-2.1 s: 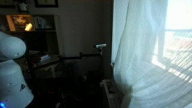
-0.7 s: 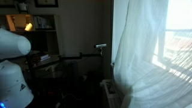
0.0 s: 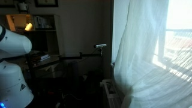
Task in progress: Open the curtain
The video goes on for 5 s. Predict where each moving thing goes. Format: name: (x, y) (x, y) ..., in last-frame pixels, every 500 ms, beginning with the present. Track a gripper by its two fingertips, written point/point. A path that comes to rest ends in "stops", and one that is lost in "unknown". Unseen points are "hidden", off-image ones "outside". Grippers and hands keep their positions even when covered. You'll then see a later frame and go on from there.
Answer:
gripper: outside outside/(112, 1) (116, 2)/(113, 10) outside/(117, 4) outside outside outside outside outside outside outside

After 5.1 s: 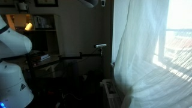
sheer white curtain: (155, 55) (155, 55) (155, 55) (155, 55) (155, 55) (156, 55) (156, 55) (155, 55) (153, 53) (147, 48) (133, 40)
gripper: outside (126, 11)/(132, 5) (123, 18)/(131, 15) (127, 21)/(134, 19) (133, 17)/(141, 12) (133, 17)/(141, 13) (134, 18)/(139, 16) (130, 19)/(130, 19) (119, 12)/(120, 12) outside outside

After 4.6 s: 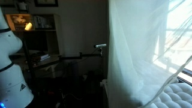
sheer white curtain: (146, 47) (130, 38) (124, 37) (137, 44) (140, 47) (141, 48) (142, 49) (144, 49) (149, 53) (153, 58) (154, 58)

